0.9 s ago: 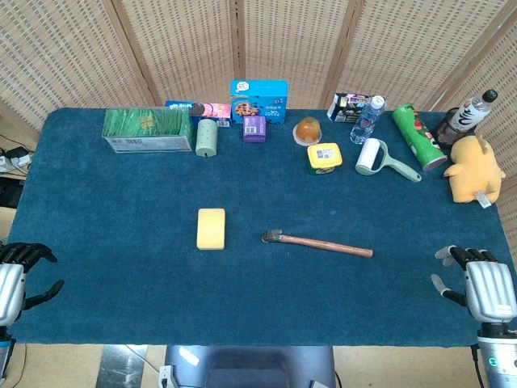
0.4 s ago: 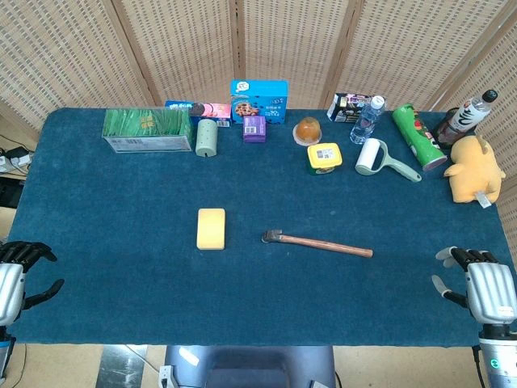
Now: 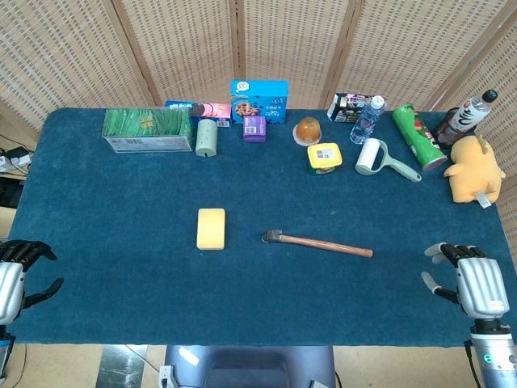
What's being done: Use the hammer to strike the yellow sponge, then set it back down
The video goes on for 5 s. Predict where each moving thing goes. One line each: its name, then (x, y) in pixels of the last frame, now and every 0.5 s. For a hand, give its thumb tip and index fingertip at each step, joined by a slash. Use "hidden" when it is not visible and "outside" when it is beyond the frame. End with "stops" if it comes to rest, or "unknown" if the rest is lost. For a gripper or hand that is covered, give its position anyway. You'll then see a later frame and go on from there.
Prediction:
wooden-handled claw hammer: (316, 243) (316, 243) (316, 243) (316, 243) (316, 243) (317, 245) (313, 245) (299, 245) (272, 245) (254, 244) (263, 238)
left robot hand: (62, 279)/(56, 259) (65, 270)/(59, 250) (62, 264)/(57, 243) (49, 263)/(43, 242) (41, 265)/(34, 245) (26, 271)/(18, 252) (26, 274)/(17, 254) (34, 271)/(26, 251) (36, 271)/(29, 251) (27, 273)/(20, 254) (27, 273)/(19, 253)
right robot hand: (422, 273)/(426, 254) (354, 268)/(348, 239) (320, 261)/(312, 229) (299, 254)/(291, 223) (298, 251)/(292, 228) (296, 247)/(294, 231) (289, 246)/(290, 234) (274, 246)/(278, 235) (246, 242)/(254, 234) (229, 244)/(236, 234) (241, 241)/(243, 232)

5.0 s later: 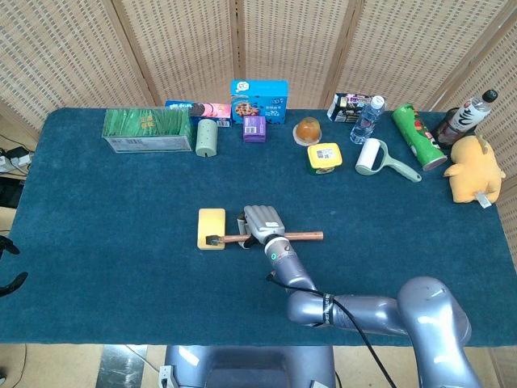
wooden-handled claw hammer: (263, 238) (266, 231) (267, 235) (266, 235) (305, 220) (331, 232) (345, 238) (347, 240) (347, 241) (343, 240) (343, 238)
left robot hand: (27, 273)/(19, 253) (35, 272)/(27, 252) (29, 275)/(22, 255) (27, 275)/(20, 255) (44, 273)/(38, 253) (50, 275)/(45, 255) stops
right robot hand: (241, 241)/(243, 232) (238, 231)/(246, 222) (240, 235)/(246, 226) (241, 238)/(246, 229) (277, 220)/(284, 210) (303, 233)/(308, 224) (317, 239)/(320, 229) (320, 239)/(322, 228) (320, 238)/(318, 220) (322, 229)/(317, 210) (347, 221)/(346, 212)

